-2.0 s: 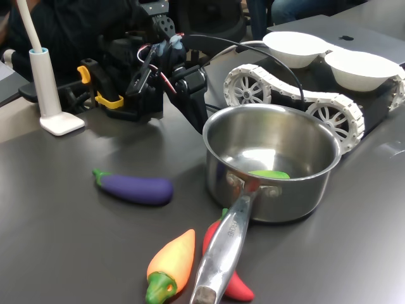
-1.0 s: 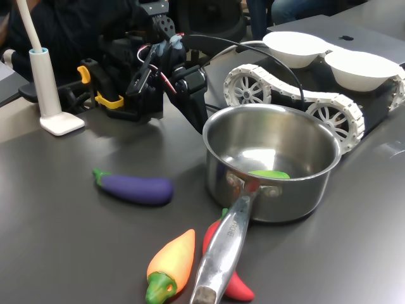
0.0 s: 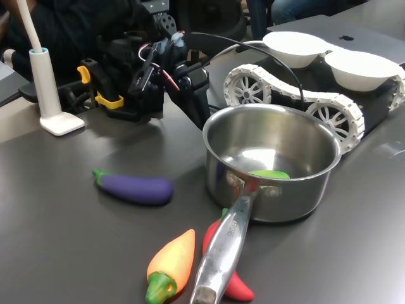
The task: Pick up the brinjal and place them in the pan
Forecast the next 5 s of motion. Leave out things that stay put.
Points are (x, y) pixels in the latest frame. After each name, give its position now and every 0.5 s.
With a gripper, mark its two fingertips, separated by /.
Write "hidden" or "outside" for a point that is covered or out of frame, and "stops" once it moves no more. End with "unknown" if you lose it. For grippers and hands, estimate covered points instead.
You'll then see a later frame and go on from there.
black robot gripper: (209, 129)/(206, 131) (204, 118)/(201, 119) (200, 101)/(197, 101) (189, 85)/(187, 83) (172, 70)/(170, 67) (150, 71)/(152, 68) (135, 90)/(140, 87) (131, 112)/(140, 108) (126, 133)/(141, 125) (117, 149)/(140, 137) (102, 163)/(135, 147)

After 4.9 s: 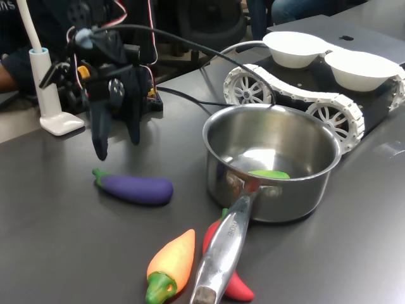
purple toy eggplant: (135, 189) (135, 189) (135, 189) (135, 189) (135, 189) (135, 189) (136, 187) (136, 182) (135, 175) (131, 166) (113, 146)
black robot gripper: (103, 160)/(135, 144) (100, 177)/(135, 158) (105, 191)/(140, 168) (112, 201)/(143, 175) (119, 211)/(146, 182) (127, 208)/(143, 182) (130, 204)/(140, 180) (131, 198)/(138, 176) (130, 189)/(137, 169) (126, 179)/(132, 160) (106, 158)/(116, 139)

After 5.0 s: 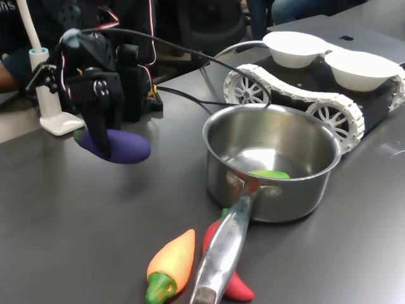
purple toy eggplant: (113, 146) (106, 122) (131, 83) (156, 44) (198, 49) (241, 54) (255, 81) (262, 107) (265, 120) (278, 140) (296, 167)
black robot gripper: (106, 158)/(116, 139) (97, 132)/(108, 115) (126, 91)/(130, 77) (155, 49)/(152, 38) (204, 54)/(196, 45) (253, 59)/(240, 51) (271, 88)/(256, 81) (277, 114)/(262, 107) (282, 126)/(266, 120) (293, 118)/(271, 126) (305, 98)/(274, 127)

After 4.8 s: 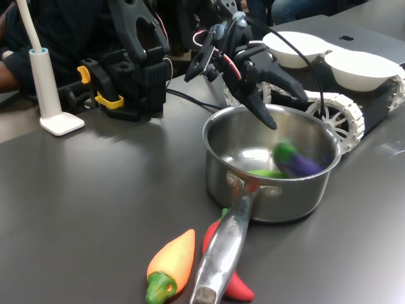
purple toy eggplant: (297, 164) (295, 172) (293, 179) stops
black robot gripper: (306, 101)/(275, 129) (303, 94)/(272, 124) (298, 88)/(269, 117) (285, 84)/(266, 102) (271, 80)/(262, 88) (257, 78)/(254, 79) (241, 89)/(237, 91) (225, 114)/(222, 115) (219, 126)/(215, 128) stops

